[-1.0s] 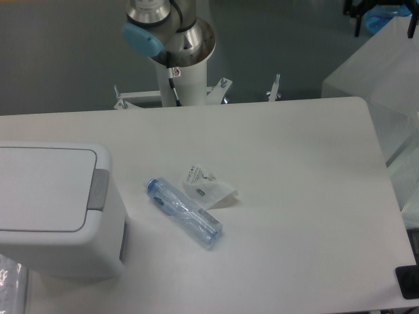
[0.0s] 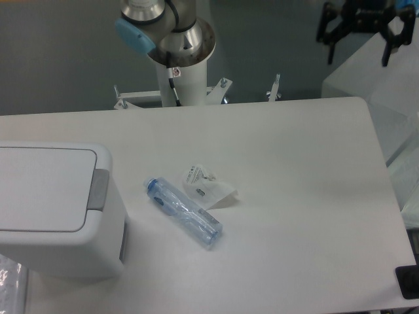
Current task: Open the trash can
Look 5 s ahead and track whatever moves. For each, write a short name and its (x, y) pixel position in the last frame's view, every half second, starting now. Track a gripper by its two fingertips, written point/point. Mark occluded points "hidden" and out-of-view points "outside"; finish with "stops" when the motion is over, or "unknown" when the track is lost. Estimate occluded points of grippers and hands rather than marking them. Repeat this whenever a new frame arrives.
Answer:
white trash can lid: (43, 189) (43, 189) (43, 189) (43, 189) (43, 189) (43, 189) (43, 189) (43, 189) (43, 189) (38, 187) (24, 181)
gripper: (382, 65)/(330, 64) (333, 112)/(282, 112) (305, 149)/(257, 157) (241, 176)/(193, 182) (215, 187)/(165, 192) (194, 190)/(143, 193) (170, 195)/(119, 196) (166, 195)/(115, 196) (159, 196)/(107, 196) stops

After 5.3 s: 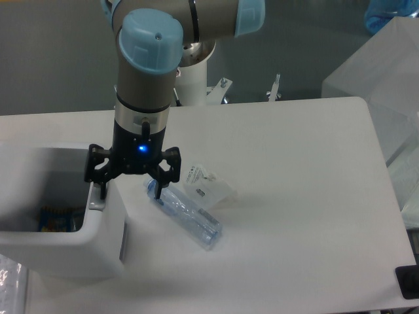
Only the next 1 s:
gripper: (156, 195)/(105, 196) (155, 195)/(104, 195) (198, 187)/(146, 193)

